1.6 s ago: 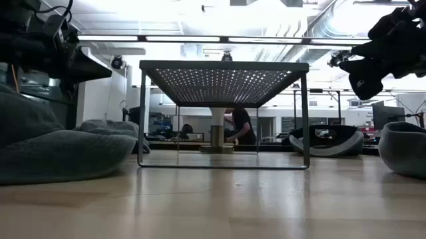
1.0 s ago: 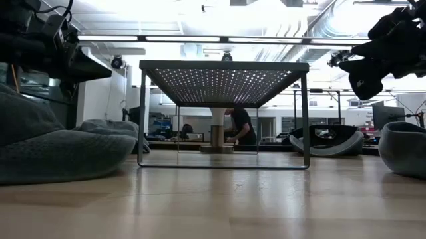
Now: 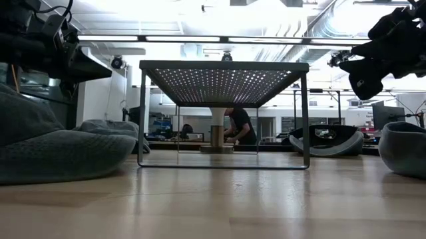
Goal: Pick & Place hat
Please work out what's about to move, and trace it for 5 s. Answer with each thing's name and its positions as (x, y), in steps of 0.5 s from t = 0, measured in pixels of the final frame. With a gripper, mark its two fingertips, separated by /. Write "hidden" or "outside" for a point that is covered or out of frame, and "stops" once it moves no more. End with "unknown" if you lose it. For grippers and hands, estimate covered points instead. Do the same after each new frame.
robot's right gripper: (352, 54)/(341, 67) (352, 54)/(341, 67) (352, 54)/(341, 67) (352, 54)/(341, 67) (352, 54)/(341, 67) (342, 47)/(334, 59) (332, 25)/(328, 40) (319, 31)/(324, 39) (332, 55)/(343, 56) (353, 76)/(366, 74) (361, 104)/(375, 102)

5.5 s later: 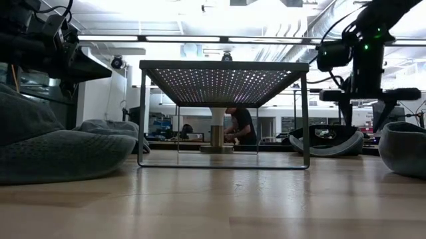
black cap with gray brim: (326, 141) (326, 141) (325, 141) (318, 130) (318, 89) (318, 29) (306, 29) (270, 36) (241, 44) (229, 49) (221, 57)
robot's right gripper: (349, 133)/(373, 134) (345, 145)/(368, 148) (346, 143)/(354, 144) (342, 126)/(342, 126) (336, 65)/(336, 65) (346, 11)/(346, 11) (333, 8)/(333, 8) (291, 17)/(291, 17) (259, 23)/(259, 23) (248, 29)/(248, 28) (244, 41)/(244, 41)

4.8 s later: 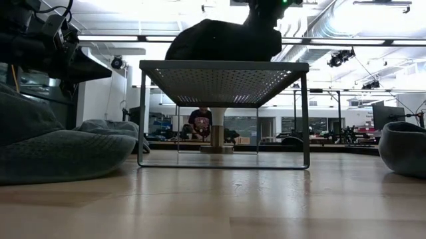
black cap with gray brim: (223, 54) (218, 63) (218, 71) (218, 72) (218, 78) stops
robot's right gripper: (242, 35)/(242, 34) (242, 49)/(242, 48) (243, 64)/(243, 60) (243, 64)/(243, 61) (238, 69)/(239, 61) (231, 68)/(234, 63) (236, 34)/(246, 40) (226, 22)/(232, 28) (210, 38)/(212, 42) (207, 43)/(207, 45) (201, 57)/(203, 61)

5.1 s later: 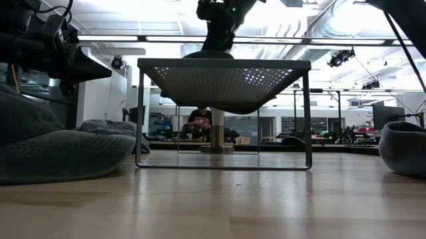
robot's right gripper: (200, 56)/(202, 61) (202, 63)/(204, 67) (202, 68)/(204, 71) (202, 69)/(202, 69) (204, 55)/(205, 55) (198, 56)/(203, 61) (196, 68)/(204, 75) (197, 80)/(205, 86) (201, 84)/(202, 84) (201, 56)/(201, 56) (227, 54)/(226, 55)

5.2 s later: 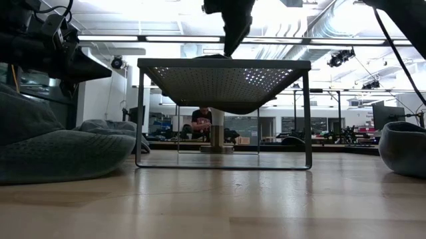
black cap with gray brim: (219, 82) (219, 82) (219, 83) (217, 81) (213, 77) (207, 73) (203, 75) stops
robot's right gripper: (228, 52)/(229, 57) (226, 54)/(232, 61) (224, 59)/(230, 65) (227, 62)/(227, 63) (230, 41)/(230, 41) (222, 42)/(223, 42) (219, 54)/(219, 54) (218, 51)/(221, 54) (223, 25)/(228, 34) (256, 4)/(258, 13) outside

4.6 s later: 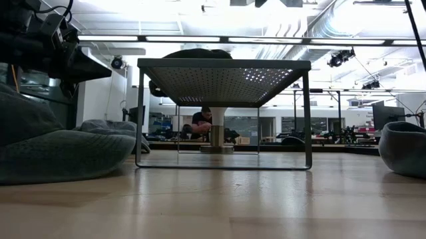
gray cap: (407, 149) (407, 149) (407, 149) (407, 149) (407, 149) (407, 149) (408, 145) (409, 121) (410, 97) (387, 31) hidden
robot's right gripper: outside/(260, 7) outside (338, 19)/(340, 31) (423, 52)/(410, 67) outside/(411, 102) outside outside outside outside outside outside

